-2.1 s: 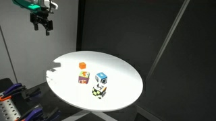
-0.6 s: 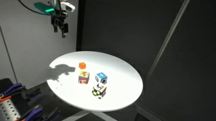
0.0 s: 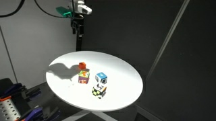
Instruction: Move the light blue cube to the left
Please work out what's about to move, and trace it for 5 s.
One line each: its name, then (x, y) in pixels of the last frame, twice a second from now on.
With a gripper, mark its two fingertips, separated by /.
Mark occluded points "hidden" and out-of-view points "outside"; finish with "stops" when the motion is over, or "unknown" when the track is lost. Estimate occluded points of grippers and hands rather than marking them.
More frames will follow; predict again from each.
gripper: (79, 39)/(74, 35) (88, 45)/(83, 40) (92, 50)/(88, 45) (98, 57)/(94, 52) (100, 60)/(96, 55) (100, 60)/(96, 55) (100, 61)/(96, 56) (101, 64)/(97, 59) (102, 67)/(98, 63) (104, 71)/(99, 66) (105, 74)/(100, 69)

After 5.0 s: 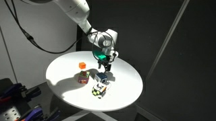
light blue picture cube: (101, 78) (101, 78) (101, 78) (101, 78) (101, 78) (103, 77) (104, 76) (103, 72) (100, 69) (95, 68) (91, 68)
gripper: (105, 74)/(100, 69) (104, 76)/(99, 71) (105, 77)/(99, 72) (105, 79)/(100, 74) (106, 80)/(100, 75) (105, 79)/(102, 76) (106, 75)/(104, 73) (106, 70)/(104, 69) (102, 66)/(100, 66) (97, 65)/(94, 65) (93, 65)/(90, 64)

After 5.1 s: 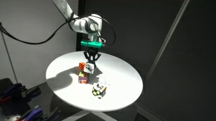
light blue picture cube: (90, 68) (90, 68) (88, 66) (86, 64) (83, 62) (79, 63) (76, 65) (74, 68) (73, 70) (72, 73) (72, 75)
gripper: (93, 65)/(90, 64) (93, 65)/(90, 64) (92, 64)/(89, 64) (90, 61)/(87, 61) (86, 60)/(83, 59) (80, 60)/(77, 60) (76, 61)/(73, 62) (74, 64)/(71, 65) (75, 67)/(72, 67) (74, 70)/(71, 70) (74, 71)/(71, 72)

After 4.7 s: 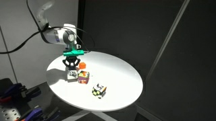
gripper: (74, 71)/(71, 71) (76, 71)/(69, 72) (80, 69)/(69, 70) (82, 68)/(72, 67) (83, 66)/(74, 64) (81, 62)/(71, 60) (78, 59)/(68, 57) (77, 56)/(66, 54) (75, 51)/(64, 47) (76, 46)/(65, 42) (76, 45)/(65, 41)

